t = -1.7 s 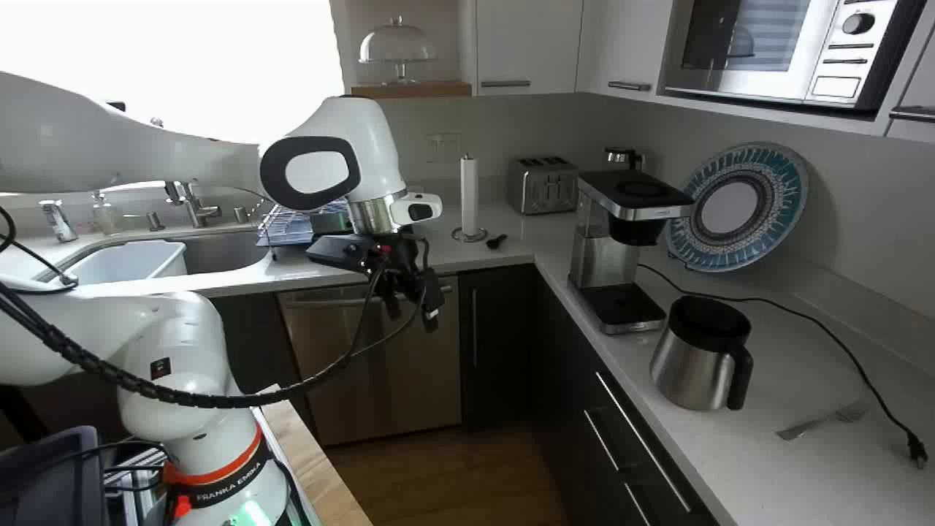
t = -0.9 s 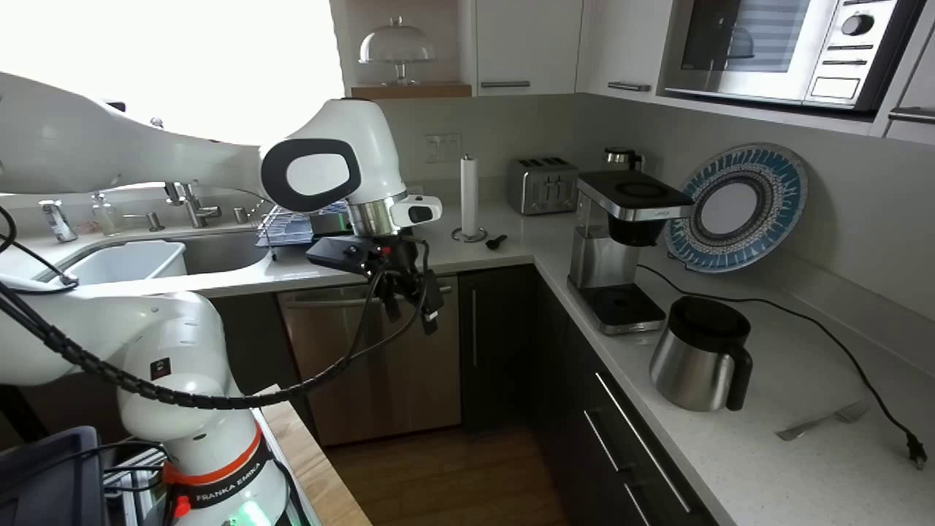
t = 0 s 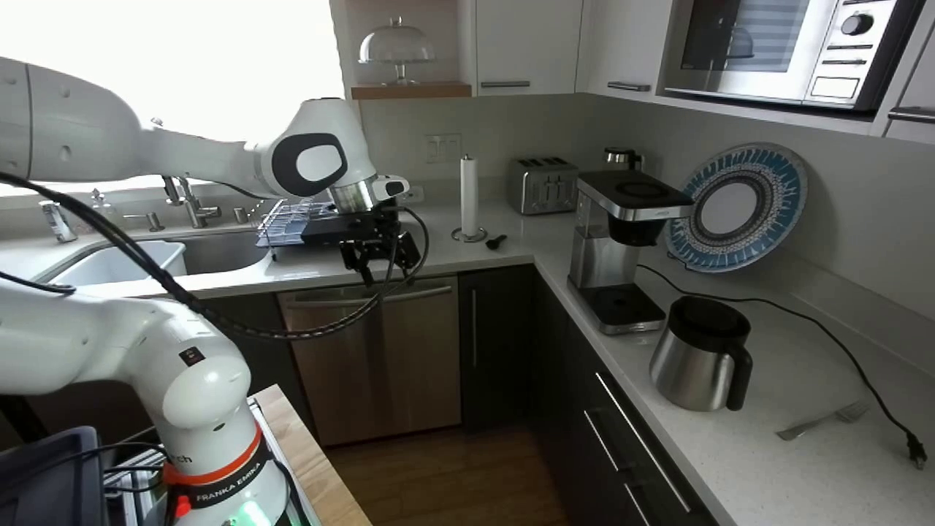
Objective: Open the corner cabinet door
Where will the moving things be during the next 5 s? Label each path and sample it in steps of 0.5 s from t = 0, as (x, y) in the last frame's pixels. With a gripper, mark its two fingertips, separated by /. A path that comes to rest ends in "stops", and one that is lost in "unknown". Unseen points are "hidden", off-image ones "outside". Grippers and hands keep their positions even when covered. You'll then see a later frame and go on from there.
gripper: (412, 284)/(375, 286) (419, 270)/(384, 278) (456, 265)/(424, 273) (458, 262)/(428, 269) (452, 261)/(423, 270) (469, 275)/(443, 284) (477, 280)/(452, 288) (478, 282)/(454, 289) (485, 283)/(462, 290) (483, 287)/(465, 292) (477, 290)/(471, 292)

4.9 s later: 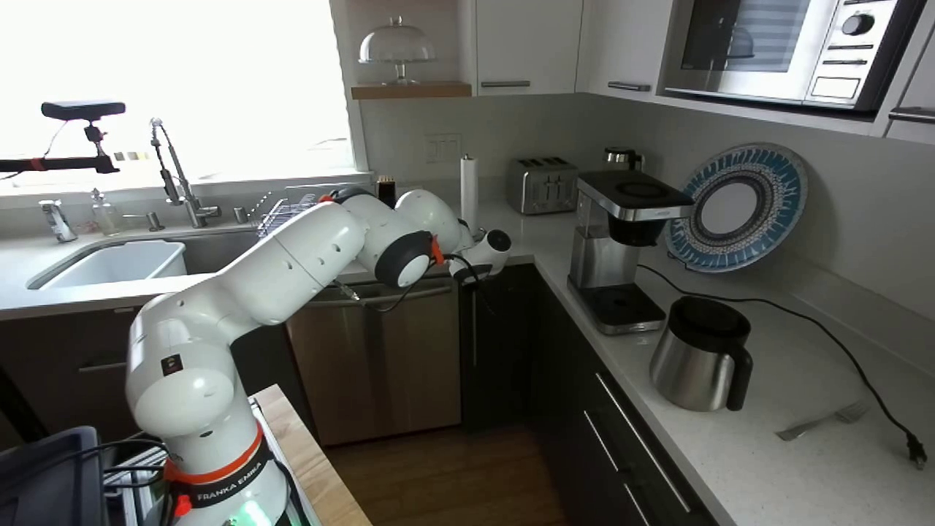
dark bifold cabinet door: (511, 351) (512, 354) (513, 357) (509, 364) (501, 374) (498, 385) (495, 396) (495, 402) (496, 404) (500, 408) (508, 414)
gripper: (479, 290)/(471, 292) (476, 290)/(471, 292) (480, 297)/(475, 299) (474, 306)/(469, 309) (456, 320)/(451, 323) (444, 348)/(440, 351) (458, 377)/(455, 381) (469, 394)/(467, 398) (468, 394)/(466, 398) (484, 398)/(484, 403) (504, 414)/(505, 420)

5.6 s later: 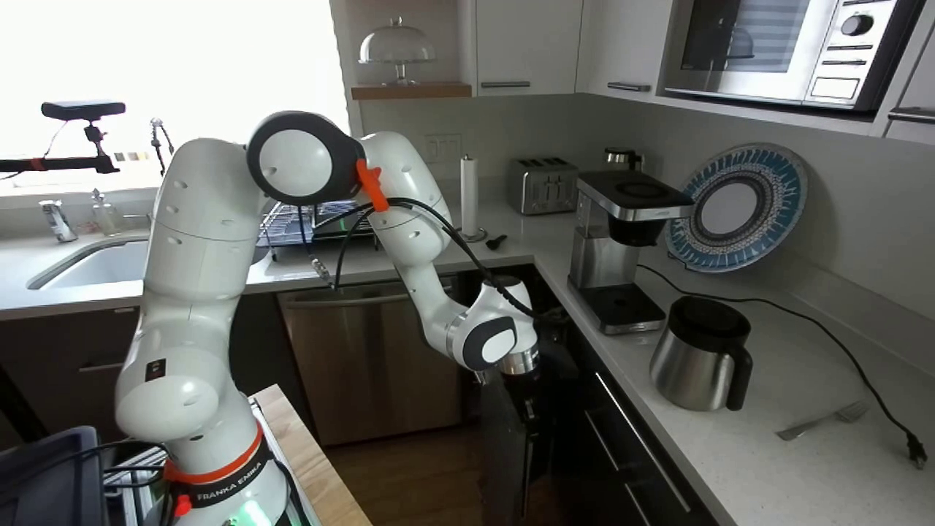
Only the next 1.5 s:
gripper: (530, 422)/(535, 438) (553, 410)/(561, 443) (508, 381)/(502, 412) (470, 335)/(448, 363)

